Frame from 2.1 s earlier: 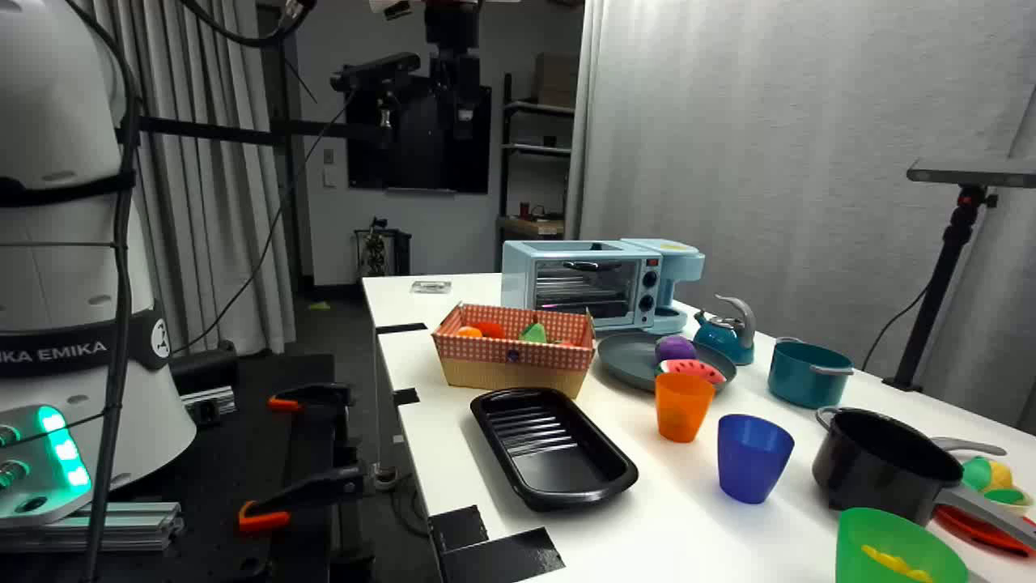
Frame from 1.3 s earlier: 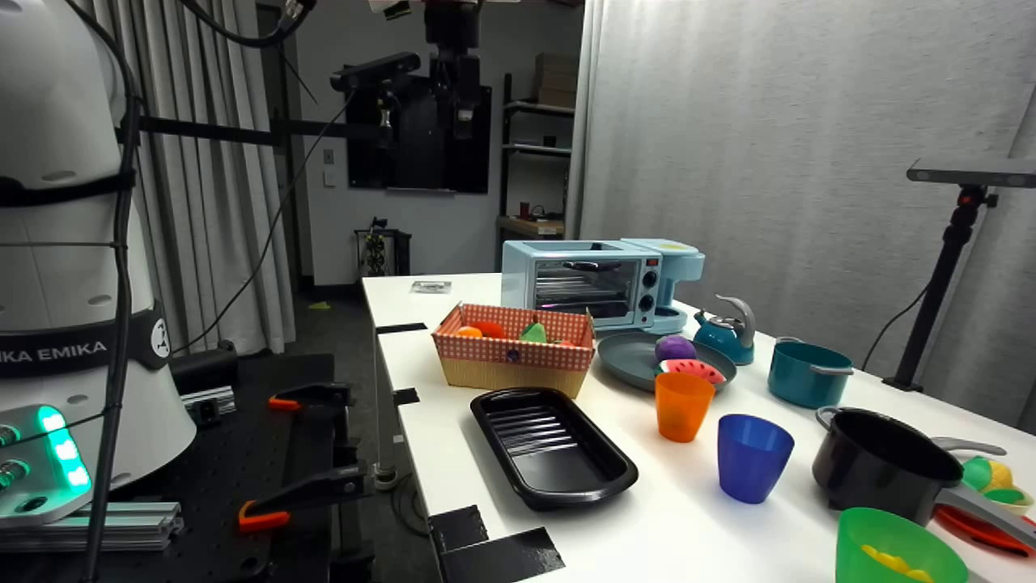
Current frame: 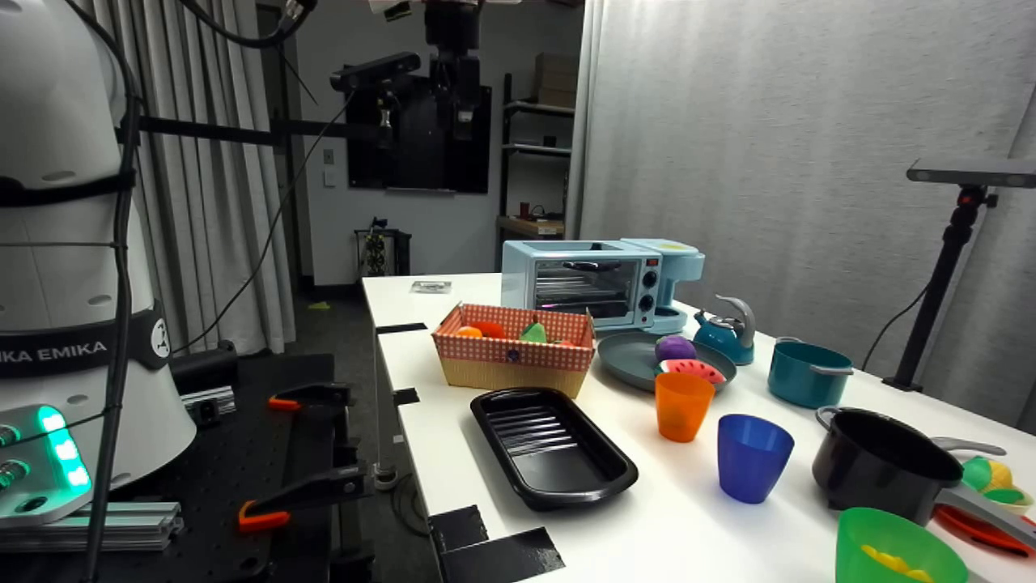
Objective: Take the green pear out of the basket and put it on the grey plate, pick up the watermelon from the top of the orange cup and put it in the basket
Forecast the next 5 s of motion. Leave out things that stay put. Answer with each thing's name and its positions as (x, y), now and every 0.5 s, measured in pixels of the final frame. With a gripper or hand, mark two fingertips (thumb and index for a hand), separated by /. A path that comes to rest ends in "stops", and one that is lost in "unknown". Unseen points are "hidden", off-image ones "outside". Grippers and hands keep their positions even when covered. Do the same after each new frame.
gripper: (463, 137)/(445, 129) (462, 153)/(444, 144) (461, 185)/(441, 176) (464, 223)/(437, 214) (478, 246)/(441, 235) (493, 260)/(453, 248) (496, 264)/(456, 253) (497, 264)/(456, 253) (493, 276)/(453, 263) (510, 288)/(469, 273) (525, 301)/(483, 285)

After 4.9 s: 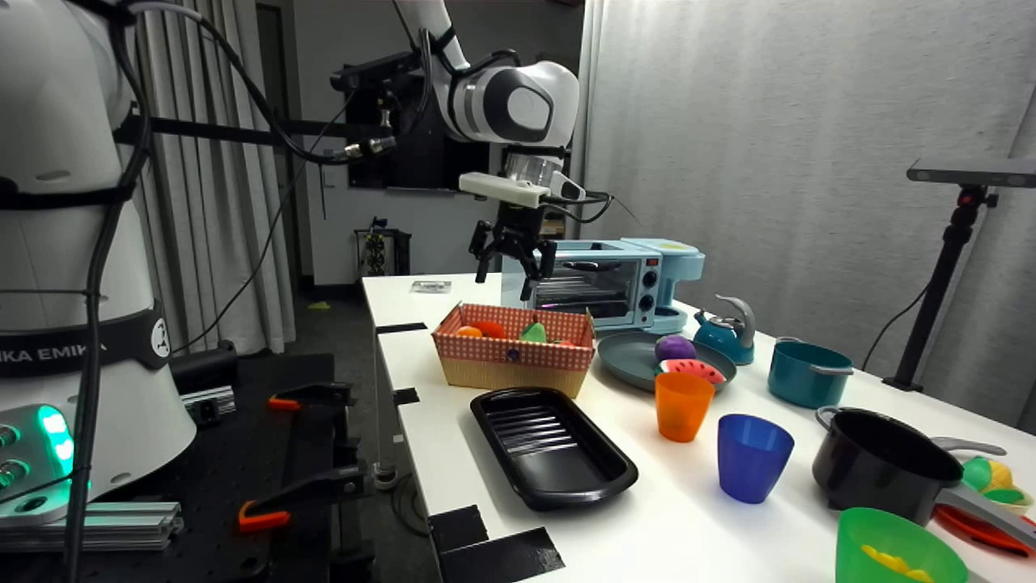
green pear: (533, 342) (533, 342) (533, 342) (533, 342) (533, 342) (533, 342) (534, 342) (534, 342) (535, 329) (551, 306) (576, 280)
human hand: outside outside (139, 185)/(162, 186) (140, 190)/(162, 192) (141, 195)/(162, 198) (142, 199)/(161, 204) (139, 199)/(152, 206) outside outside outside outside
gripper: (524, 299)/(482, 283) (534, 313)/(492, 297) (552, 321)/(510, 306) (554, 332)/(513, 318) (554, 340)/(513, 325) (555, 347)/(515, 331) (544, 350)/(522, 341) (536, 347)/(530, 345) (538, 332)/(532, 329) (553, 302)/(547, 300) (578, 279)/(571, 278)

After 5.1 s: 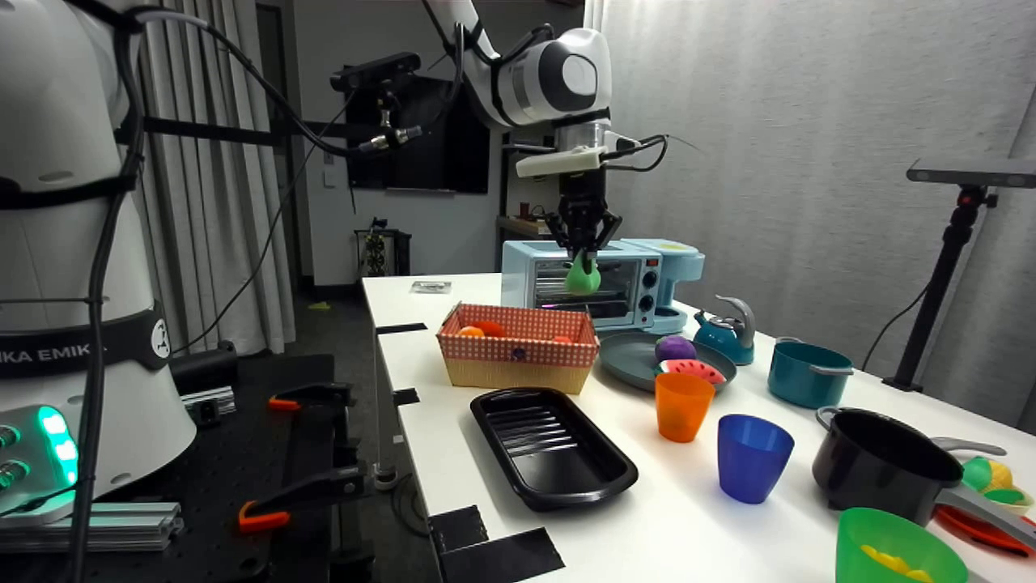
green pear: (583, 274) (604, 280) (615, 301) (625, 319) (633, 327) (637, 329) (638, 339) (640, 350) stops
human hand: outside outside outside (167, 201)/(193, 207) (183, 194)/(208, 199) (190, 195)/(216, 200) (193, 199)/(222, 202) (196, 202)/(227, 205) (197, 211)/(229, 212) (195, 223)/(227, 223) (197, 236)/(231, 238)
gripper: (587, 273)/(580, 272) (623, 261)/(616, 261) (633, 285)/(625, 285) (627, 319)/(620, 318) (636, 325)/(629, 324) (641, 325)/(634, 324) (654, 328)/(629, 326) (668, 322)/(622, 318) (682, 321)/(634, 318) (695, 326)/(646, 322) (701, 336)/(652, 331)

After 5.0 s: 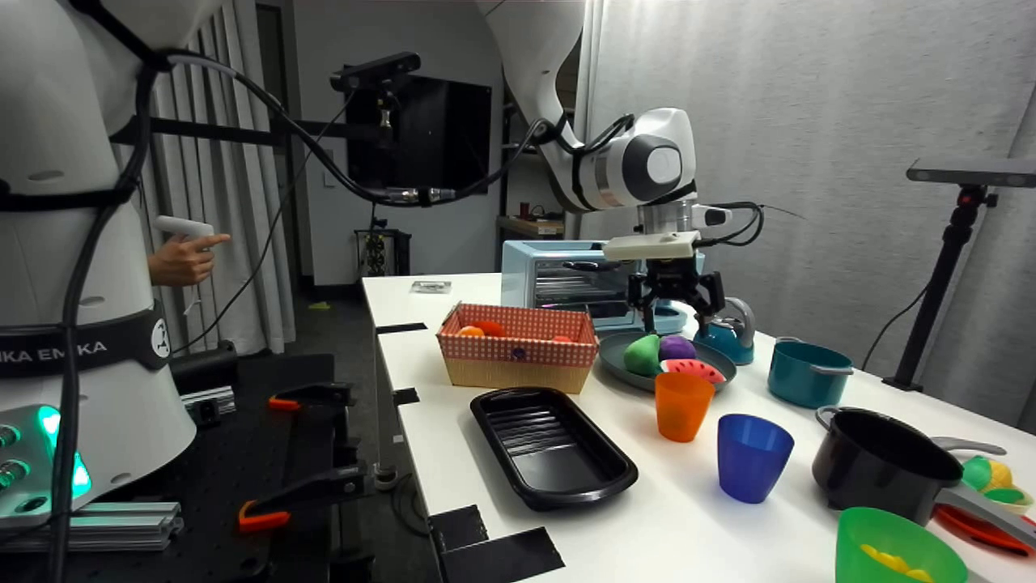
green pear: (641, 355) (641, 355) (639, 355) (638, 353) (637, 351) (633, 349) (627, 347) stops
watermelon slice: (691, 372) (691, 372) (691, 372) (690, 372) (689, 371) (686, 364) (683, 352) (680, 341) (672, 320) (661, 295) (636, 280)
human hand: (197, 236)/(231, 238) (211, 237)/(245, 238) (220, 238)/(252, 240) (210, 240)/(242, 243) (200, 242)/(231, 246) outside outside outside outside outside outside
gripper: (701, 336)/(652, 331) (697, 356)/(647, 349) (694, 361)/(646, 354) (693, 365)/(650, 358) (682, 367)/(666, 364) (677, 365)/(674, 365) (678, 355)/(675, 355) (669, 332)/(666, 332) (660, 314)/(657, 314) (649, 288)/(647, 289) (628, 273)/(625, 273)

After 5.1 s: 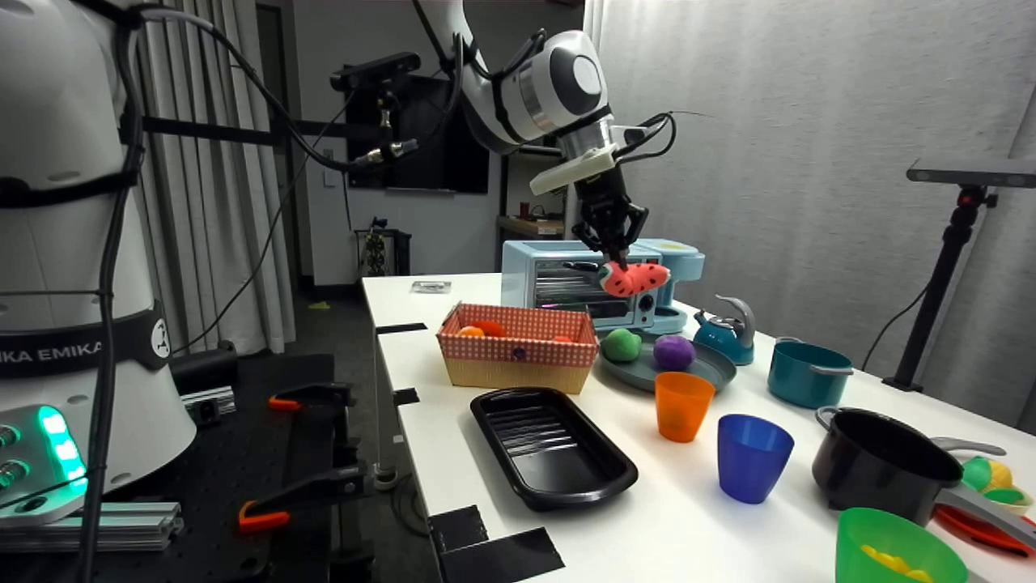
watermelon slice: (633, 279) (600, 277) (562, 283) (532, 286) (522, 287) (520, 296) (518, 308) (515, 319) (502, 325) stops
gripper: (623, 271)/(621, 272) (589, 268)/(587, 268) (554, 273)/(552, 273) (525, 279)/(523, 279) (516, 279)/(515, 278) (522, 281)/(521, 281) (525, 282)/(523, 282) (536, 283)/(515, 277) (544, 280)/(511, 271) (548, 276)/(516, 267) (561, 265)/(528, 257)

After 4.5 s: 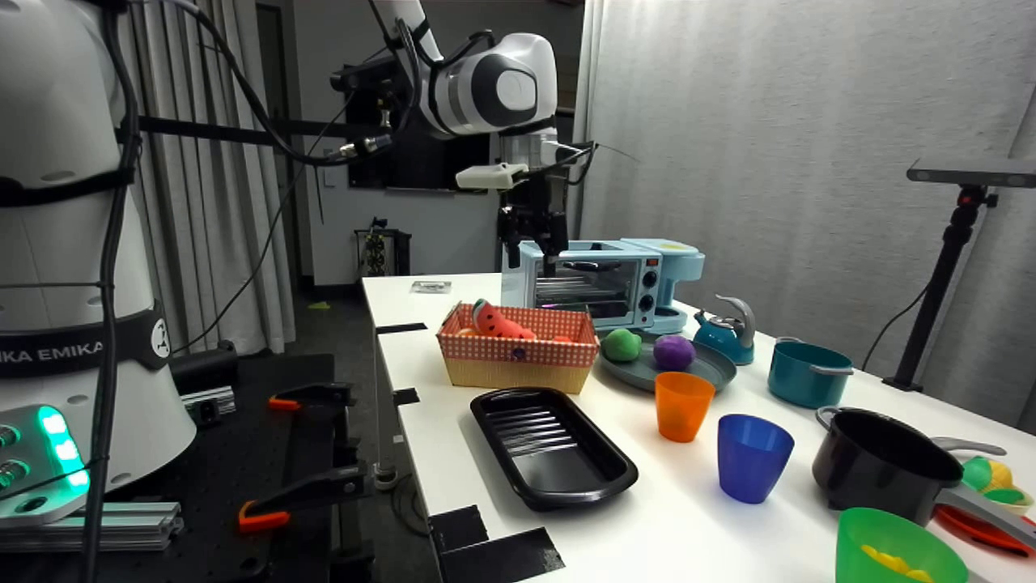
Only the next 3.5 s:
gripper: (549, 275)/(516, 267) (562, 264)/(529, 256) (569, 251)/(536, 245) (577, 241)/(544, 238) stops

